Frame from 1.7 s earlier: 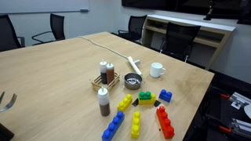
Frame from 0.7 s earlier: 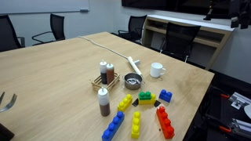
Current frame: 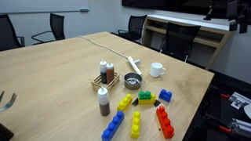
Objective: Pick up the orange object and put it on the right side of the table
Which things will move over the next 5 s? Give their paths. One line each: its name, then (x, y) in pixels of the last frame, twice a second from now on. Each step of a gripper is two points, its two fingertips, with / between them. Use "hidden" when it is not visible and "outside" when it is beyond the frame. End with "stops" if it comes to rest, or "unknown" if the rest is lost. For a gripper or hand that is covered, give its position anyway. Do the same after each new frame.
black robot gripper: (233, 31)/(243, 33) (220, 43)/(233, 45) (208, 56)/(223, 57) (195, 69)/(212, 69) (181, 83)/(198, 82) (166, 96)/(183, 94) (162, 106)/(179, 103) (160, 114)/(178, 111) (160, 117)/(177, 114) (158, 119)/(173, 116) (157, 122)/(169, 118)

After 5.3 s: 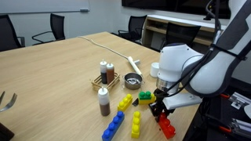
long red-orange toy block: (165, 124) (170, 122) (184, 112) (181, 95) (179, 89) (177, 86) (175, 83) (173, 75) (172, 79) (170, 80) (171, 83)
black robot gripper: (158, 122)/(165, 119) (163, 121)/(170, 118) (176, 112)/(183, 108) (174, 94)/(181, 91) (174, 87)/(182, 86) (173, 84)/(182, 83) (172, 80)/(180, 81) (173, 73)/(179, 75) (173, 76)/(178, 79) (172, 77)/(177, 80) (171, 79)/(179, 84)

